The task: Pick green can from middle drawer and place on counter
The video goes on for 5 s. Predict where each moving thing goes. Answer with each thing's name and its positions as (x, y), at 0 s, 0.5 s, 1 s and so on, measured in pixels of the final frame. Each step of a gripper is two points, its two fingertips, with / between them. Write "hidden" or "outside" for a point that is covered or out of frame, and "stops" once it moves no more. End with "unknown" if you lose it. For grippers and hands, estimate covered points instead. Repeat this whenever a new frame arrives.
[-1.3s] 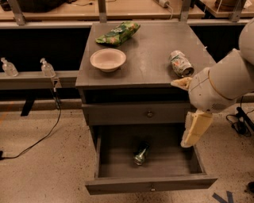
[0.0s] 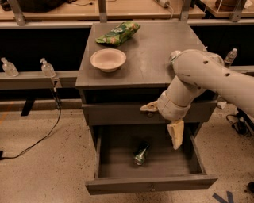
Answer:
robot gripper with yellow fingers: (140, 109)/(176, 149) (138, 116)/(177, 151) (136, 124)/(178, 153) (133, 128)/(178, 154) (131, 126)/(175, 151) (130, 129)/(172, 152) (129, 137)/(166, 156) (127, 147)/(162, 161) (126, 154)/(161, 163) (124, 156)/(154, 164) (126, 157)/(146, 163)

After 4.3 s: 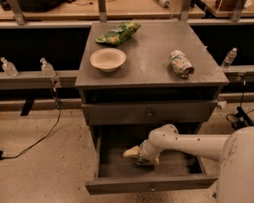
green soda can: (142, 153) (141, 153) (139, 153) (141, 148) (142, 143) (144, 141) (145, 142) (144, 142) (142, 143) (143, 144) (144, 141)
robot gripper with yellow fingers: (123, 155)/(158, 165) (125, 157)/(148, 163) (128, 157)/(143, 163) (130, 152)/(144, 159) (132, 147)/(145, 156) (135, 145)/(147, 154) (137, 146)/(149, 154) (136, 144)/(146, 155) (135, 143)/(142, 157) (136, 143)/(141, 158) (137, 138)/(141, 155)

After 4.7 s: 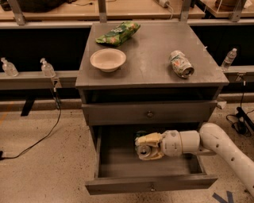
green soda can: (143, 144) (144, 139) (146, 135) (151, 117) (151, 101) (152, 93) (153, 82) (153, 71) (155, 64) (158, 58) (157, 56)
robot gripper with yellow fingers: (136, 143)/(141, 159) (138, 136)/(141, 153) (140, 128)/(142, 148) (143, 109)/(147, 130) (143, 94)/(148, 115) (144, 86)/(150, 108) (143, 78)/(152, 98) (142, 69)/(154, 88) (145, 65)/(157, 81) (148, 62)/(161, 74) (147, 62)/(160, 72)

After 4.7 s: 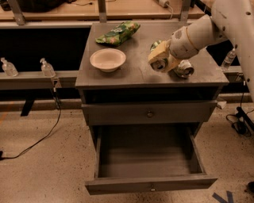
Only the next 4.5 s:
green soda can: (159, 56) (156, 56) (153, 57) (150, 57) (145, 57) (137, 66) (133, 69) stops
robot gripper with yellow fingers: (149, 61)/(162, 72) (146, 62)/(160, 72) (143, 63)/(157, 72) (140, 64)/(154, 72) (135, 61)/(150, 71) (127, 52)/(157, 73) (125, 50)/(160, 74) (126, 51)/(160, 74) stops

